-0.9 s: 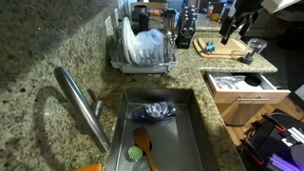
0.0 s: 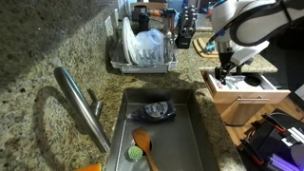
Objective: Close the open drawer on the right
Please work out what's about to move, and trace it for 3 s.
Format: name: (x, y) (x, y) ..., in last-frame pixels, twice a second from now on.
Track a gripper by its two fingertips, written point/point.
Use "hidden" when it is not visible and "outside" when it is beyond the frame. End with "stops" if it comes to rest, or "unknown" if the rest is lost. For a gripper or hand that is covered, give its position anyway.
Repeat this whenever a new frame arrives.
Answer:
wooden drawer with metal handle: (246, 89) (246, 89) (246, 89) (245, 88) (243, 86) (238, 80) (235, 77)
robot gripper: (224, 84)/(239, 76) (227, 93)/(243, 83) (231, 99)/(246, 90) (224, 98)/(240, 91) (223, 90)/(239, 87) (217, 81)/(233, 78) (216, 84)/(232, 81)

